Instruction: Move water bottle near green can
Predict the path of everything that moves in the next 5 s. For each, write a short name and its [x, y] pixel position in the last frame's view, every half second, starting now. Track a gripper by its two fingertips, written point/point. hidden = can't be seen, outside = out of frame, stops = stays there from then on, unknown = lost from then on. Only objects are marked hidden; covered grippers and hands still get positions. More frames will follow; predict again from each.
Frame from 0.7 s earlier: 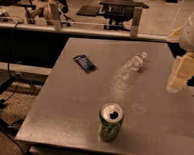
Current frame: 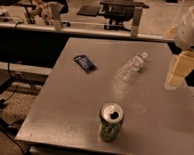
clear plastic water bottle: [132, 67] [132, 67] [132, 67] [132, 67] [132, 67] [131, 67] [131, 66] [130, 65] [130, 65] [126, 73] [120, 85]
robot gripper: [163, 36]/[169, 89] [149, 36]/[162, 83] [134, 37]/[156, 77] [128, 42]/[154, 75] [121, 47]/[152, 74] [119, 53]/[148, 72] [127, 61]/[141, 70] [127, 60]/[140, 69] [128, 60]/[140, 69] [125, 66]/[139, 77] [119, 76]/[133, 89]

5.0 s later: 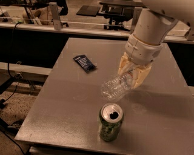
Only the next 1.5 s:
clear plastic water bottle: [120, 85] [115, 90] [111, 95] [108, 99]
robot gripper: [119, 76]/[133, 89] [115, 81]/[130, 95] [110, 86]/[127, 102] [108, 89]/[124, 106]

